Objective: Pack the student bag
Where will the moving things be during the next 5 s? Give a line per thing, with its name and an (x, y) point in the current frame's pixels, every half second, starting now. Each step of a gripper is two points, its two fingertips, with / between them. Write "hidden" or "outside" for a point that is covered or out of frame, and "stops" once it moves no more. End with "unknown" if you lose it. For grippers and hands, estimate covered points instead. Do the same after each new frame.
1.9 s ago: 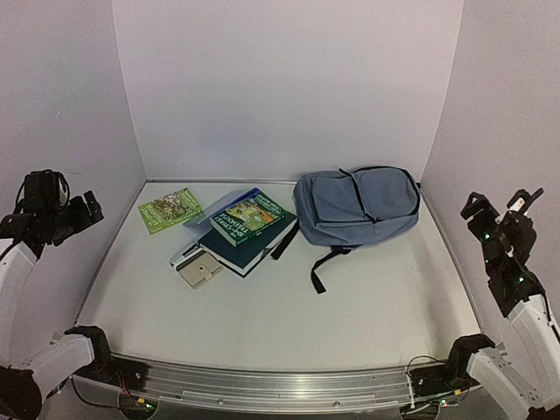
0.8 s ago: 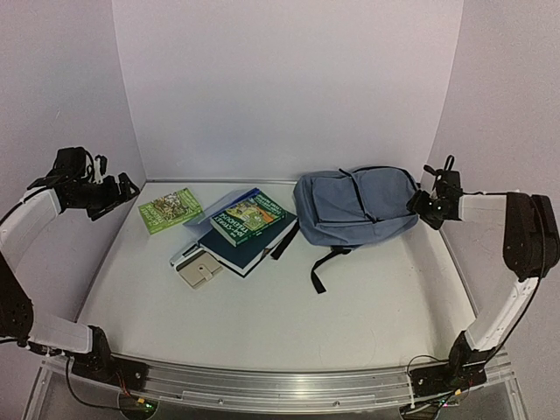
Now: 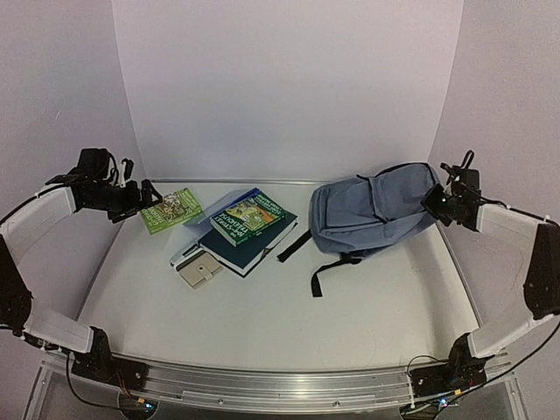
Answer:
blue-grey backpack: (372, 210) (361, 238) (363, 239) (364, 239) (364, 239) (364, 241) (362, 245) (360, 252) (358, 258) (355, 265) (355, 267)
robot's left gripper: (137, 210)/(161, 198) (185, 228)/(209, 212) (230, 254)/(253, 237) (280, 266)/(299, 253) (284, 272)/(304, 260) (298, 266)/(317, 255) (302, 268)/(309, 265) (295, 250)/(295, 250) (300, 234)/(300, 234) (285, 227)/(297, 224) (290, 247)/(311, 239)
robot's right gripper: (416, 203)/(416, 203) (396, 246)/(404, 256) (403, 211)/(416, 222) (361, 243)/(373, 246) (344, 260)/(353, 259) (342, 262)/(342, 262) (331, 263)/(331, 263) (322, 269)/(322, 269) (317, 278)/(317, 278) (306, 282)/(306, 282) (302, 272)/(302, 272)

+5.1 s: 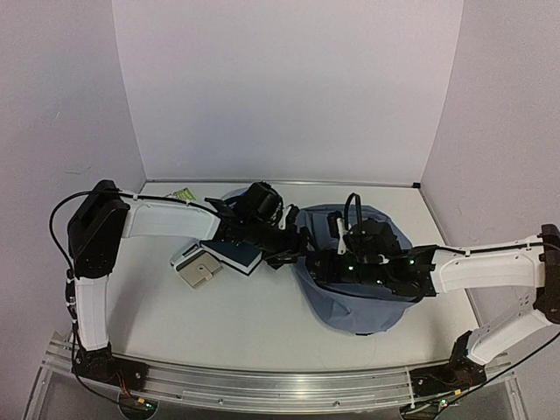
blue-grey backpack: (355, 267) (355, 267) (352, 268) (341, 260) (339, 254) (339, 253) (339, 253) (337, 251) (331, 247) (326, 243) (323, 246)
robot's left gripper: (297, 259)/(319, 252) (299, 271)/(309, 267) (301, 267)/(301, 267) (287, 246)/(288, 246) (287, 230)/(290, 229) (256, 236)/(279, 228) (264, 260)/(288, 248) (284, 262)/(286, 260) (284, 249)/(284, 249) (270, 231)/(270, 231) (268, 237)/(268, 237)
robot's right gripper: (302, 274)/(302, 274) (301, 280)/(301, 280) (296, 282)/(296, 282) (296, 289)/(296, 289) (300, 290)/(300, 290) (291, 287)/(291, 287) (290, 285)/(290, 285) (290, 286)/(290, 286) (304, 291)/(304, 291) (327, 295)/(327, 295) (278, 268)/(295, 271)

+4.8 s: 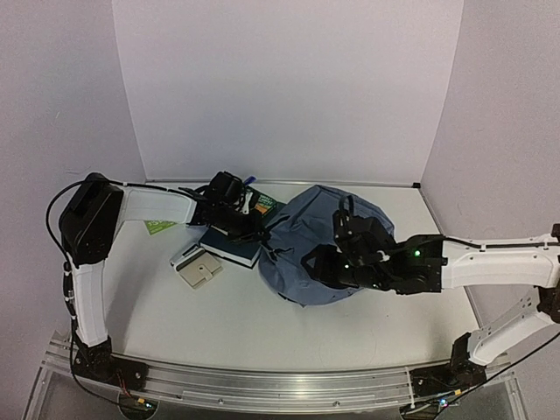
robot's left gripper: (269, 237)/(269, 237) (267, 239)/(267, 239) (267, 238)/(267, 238) (268, 239)/(268, 239) (267, 248)/(267, 248) (247, 246)/(260, 242) (244, 253)/(264, 252) (258, 265)/(270, 264) (269, 258)/(270, 258) (269, 254)/(269, 254) (268, 251)/(268, 251)
robot's right gripper: (298, 275)/(312, 278) (267, 273)/(279, 274) (267, 277)/(270, 277) (283, 281)/(283, 281) (297, 296)/(297, 296) (274, 272)/(276, 272) (262, 258)/(286, 261) (289, 258)/(313, 263) (295, 274)/(315, 281) (287, 267)/(299, 275) (283, 276)/(295, 285)

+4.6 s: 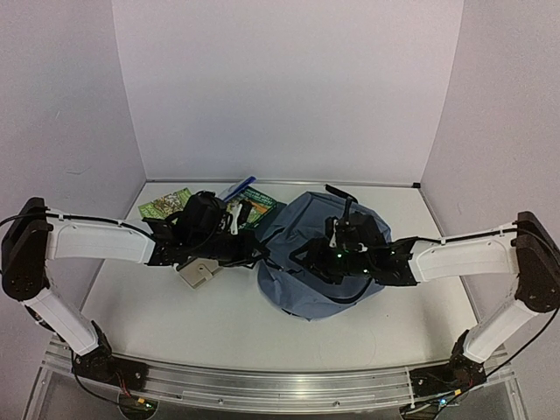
robot's left gripper: (269, 254)/(269, 254) (268, 251)/(268, 251) (266, 250)/(266, 250) (258, 252)/(267, 249) (259, 265)/(271, 261) (263, 267)/(273, 264) (268, 265)/(278, 261) (271, 269)/(276, 267) (272, 269)/(272, 269) (267, 261)/(267, 261) (256, 244)/(256, 244)
robot's right gripper: (287, 267)/(298, 275) (283, 276)/(294, 284) (282, 273)/(282, 273) (289, 275)/(289, 275) (290, 273)/(290, 273) (290, 273)/(290, 273) (290, 273)/(290, 273) (291, 274)/(291, 274) (293, 272)/(293, 272) (297, 276)/(297, 276) (315, 286)/(315, 286)

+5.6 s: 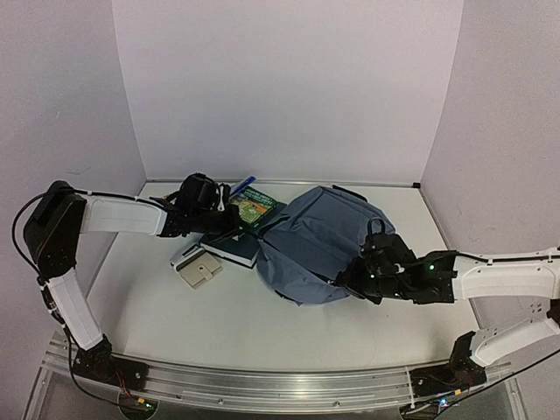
blue-grey backpack: (324, 245) (328, 243) (331, 243) (330, 246) (330, 248) (329, 248) (320, 250) (315, 252) stops
robot's left gripper: (247, 227)/(247, 227) (251, 211)/(251, 211) (253, 205)/(263, 200) (250, 234)/(271, 224) (257, 263)/(274, 254) (264, 261)/(265, 261) (254, 260)/(254, 260) (248, 266)/(250, 265) (227, 248)/(241, 240) (236, 239)/(253, 232) (251, 241)/(252, 240)
robot's right gripper: (334, 290)/(334, 290) (336, 292)/(336, 292) (325, 284)/(325, 284) (296, 285)/(296, 285) (291, 286)/(291, 286) (312, 291)/(312, 291) (352, 284)/(352, 284) (359, 279)/(365, 282) (313, 237)/(329, 243) (282, 240)/(293, 244) (282, 242)/(291, 245)

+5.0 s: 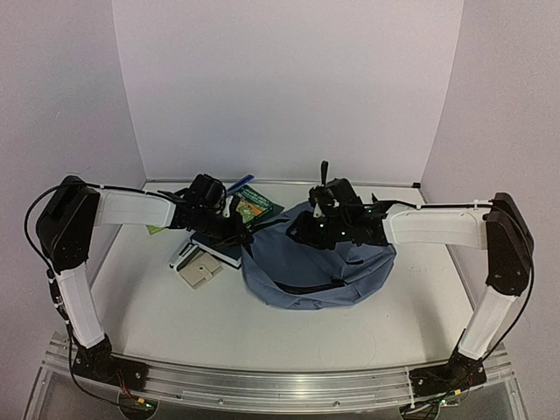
blue-grey backpack: (317, 255) (328, 269) (328, 270) (328, 270) (328, 270) (327, 270) (327, 272) (327, 263) (327, 260) stops
robot's left gripper: (251, 241)/(252, 240) (269, 267)/(270, 267) (260, 272)/(265, 271) (255, 275)/(258, 274) (257, 274)/(257, 274) (253, 275)/(253, 275) (253, 267)/(253, 267) (252, 249)/(252, 249) (243, 234)/(262, 226) (247, 263)/(271, 252) (245, 268)/(259, 261)
robot's right gripper: (282, 242)/(291, 245) (273, 242)/(280, 244) (264, 256)/(274, 258) (251, 251)/(261, 251) (252, 256)/(254, 256) (270, 246)/(270, 246) (293, 229)/(293, 229) (292, 225)/(311, 226) (286, 259)/(309, 258) (280, 277)/(303, 275) (280, 282)/(304, 279)

